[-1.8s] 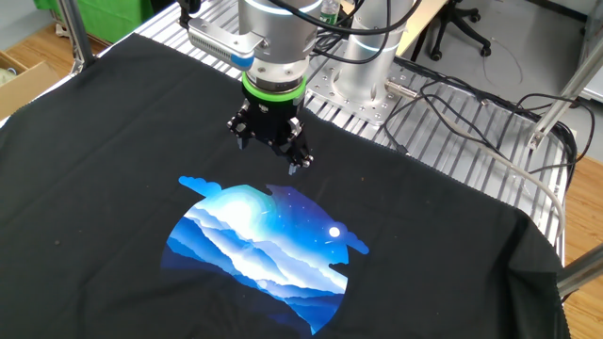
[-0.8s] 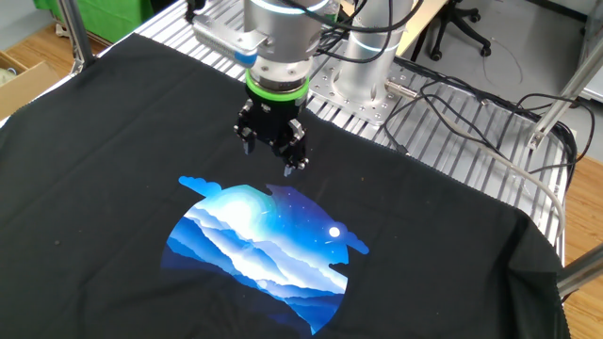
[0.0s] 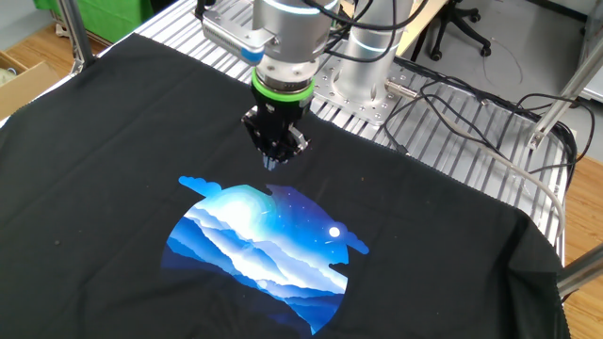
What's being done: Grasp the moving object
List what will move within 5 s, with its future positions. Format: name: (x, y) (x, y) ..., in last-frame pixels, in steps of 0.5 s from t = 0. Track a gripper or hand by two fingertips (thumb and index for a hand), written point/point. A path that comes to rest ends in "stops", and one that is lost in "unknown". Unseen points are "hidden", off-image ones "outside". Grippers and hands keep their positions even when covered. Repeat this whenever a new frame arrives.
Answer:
gripper: (271, 168)/(271, 168) (273, 183)/(273, 183) (274, 196)/(274, 196) (273, 205)/(273, 205) stops

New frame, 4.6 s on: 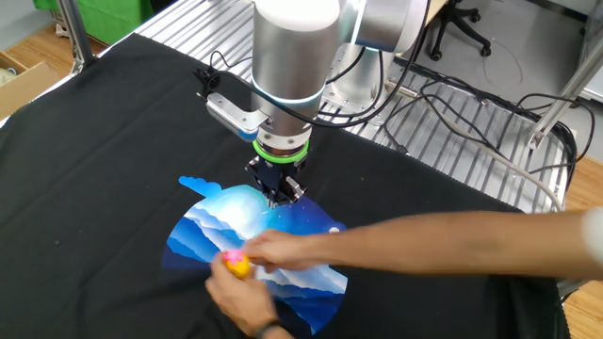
yellow and pink octopus toy: (236, 266) (228, 255) (228, 264) (225, 264) (224, 263) (223, 262) (222, 263) (221, 262) (220, 261) stops
hand on the left: (252, 267)/(221, 254) (242, 261)/(214, 245) (213, 278)/(174, 269) outside outside outside outside outside outside outside outside
hand on the right: (246, 255)/(243, 249) (237, 247)/(235, 239) (307, 257)/(290, 229) outside outside outside outside outside outside outside outside
gripper: (273, 205)/(273, 205) (274, 205)/(274, 205) (276, 205)/(276, 205) (276, 204)/(276, 204) (262, 219)/(259, 215) (252, 236)/(236, 221) (243, 255)/(212, 227) (240, 255)/(211, 228) (235, 253)/(216, 235) (233, 250)/(218, 236) (232, 259)/(212, 240)

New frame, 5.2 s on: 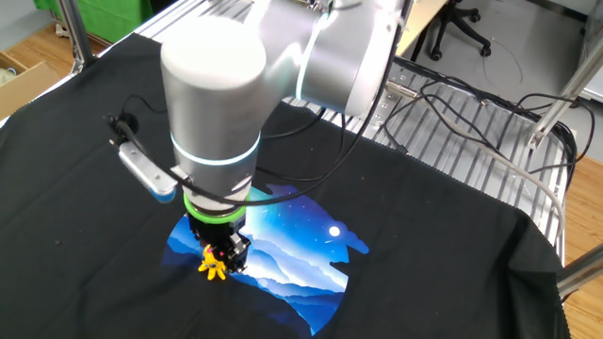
yellow and pink octopus toy: (215, 260) (214, 260) (215, 263) (215, 261) (217, 252) (225, 241) (244, 230) (259, 222) (262, 223) (263, 224) (262, 230)
gripper: (229, 267)/(208, 246) (223, 270)/(201, 249) (221, 273)/(202, 255) (219, 270)/(204, 255) (221, 262)/(204, 247) (229, 252)/(212, 237) (251, 239)/(232, 226) (268, 230)/(248, 218) (270, 231)/(250, 219) (272, 232)/(253, 221) (273, 238)/(254, 226)

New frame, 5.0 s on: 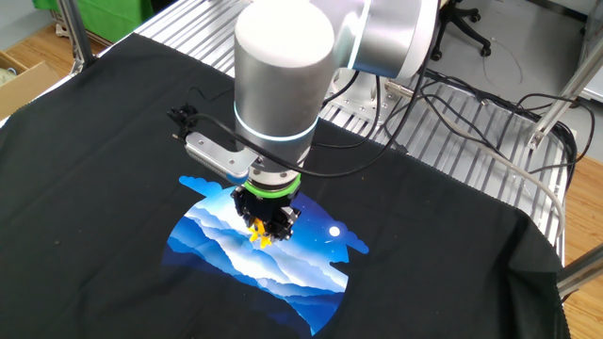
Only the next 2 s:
yellow and pink octopus toy: (262, 230) (262, 234) (262, 241) stops
gripper: (273, 239)/(254, 227) (272, 243)/(255, 231) (275, 247)/(252, 230) (275, 235)/(249, 218) (262, 217)/(242, 205)

